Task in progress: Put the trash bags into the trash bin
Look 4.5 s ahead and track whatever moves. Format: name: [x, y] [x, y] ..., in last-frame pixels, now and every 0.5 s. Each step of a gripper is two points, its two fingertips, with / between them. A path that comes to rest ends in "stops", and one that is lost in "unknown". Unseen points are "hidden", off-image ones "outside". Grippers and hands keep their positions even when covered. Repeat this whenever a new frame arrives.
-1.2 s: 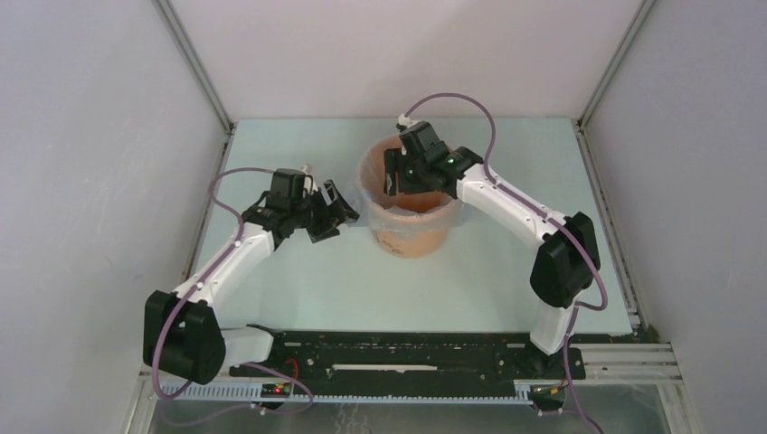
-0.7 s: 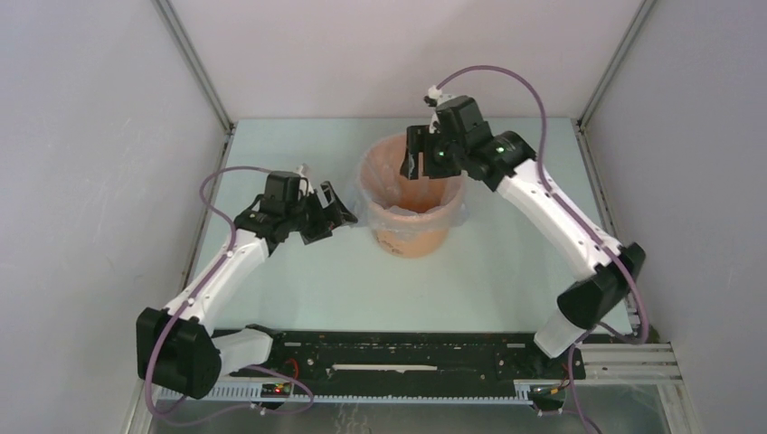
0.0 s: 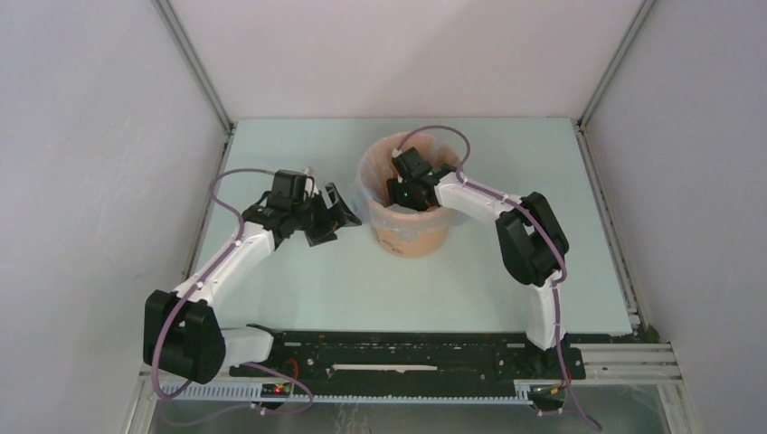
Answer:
orange bin with translucent bag liner: [410, 193] [410, 193] [410, 193] [410, 193] [410, 193] [400, 181] [385, 163] [381, 149] stops
robot's left gripper: [338, 236]/[359, 223] [338, 235]/[360, 222] [332, 232]/[355, 219] [328, 228]/[351, 215] [328, 222]/[350, 209] [322, 227]/[343, 213] [313, 233]/[336, 219] [313, 225]/[336, 211] [306, 161]/[330, 147] [168, 113]/[196, 109]
robot's right gripper: [394, 218]/[409, 216] [391, 222]/[410, 218] [393, 184]/[416, 181] [422, 162]/[451, 159] [450, 245]/[477, 240] [411, 256]/[439, 248] [397, 217]/[425, 215] [404, 208]/[433, 207] [464, 211]/[497, 207] [598, 159]/[629, 151]

